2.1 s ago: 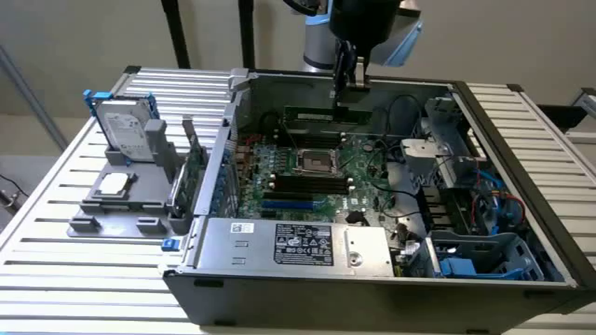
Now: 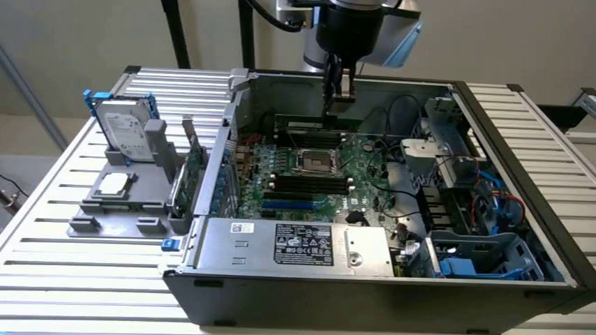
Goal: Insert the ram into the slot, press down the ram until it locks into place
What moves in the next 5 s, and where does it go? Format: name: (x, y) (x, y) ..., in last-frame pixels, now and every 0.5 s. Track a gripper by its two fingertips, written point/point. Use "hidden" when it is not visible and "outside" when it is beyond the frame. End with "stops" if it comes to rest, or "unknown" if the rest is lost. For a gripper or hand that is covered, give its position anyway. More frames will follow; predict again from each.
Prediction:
green RAM stick: (319, 125) (319, 129) (319, 133) (319, 137) (319, 142) (319, 145) (319, 149) (318, 154) (318, 158) (316, 163) (314, 167)
gripper: (331, 114)/(331, 115) (329, 117)/(330, 118) (330, 122)/(330, 123) (330, 126)/(330, 127) (330, 130)/(330, 131) (329, 134)/(329, 135) (329, 137)/(329, 139) (328, 141)/(328, 142) (328, 147)/(328, 148) (327, 151)/(327, 152) (325, 155)/(325, 156)

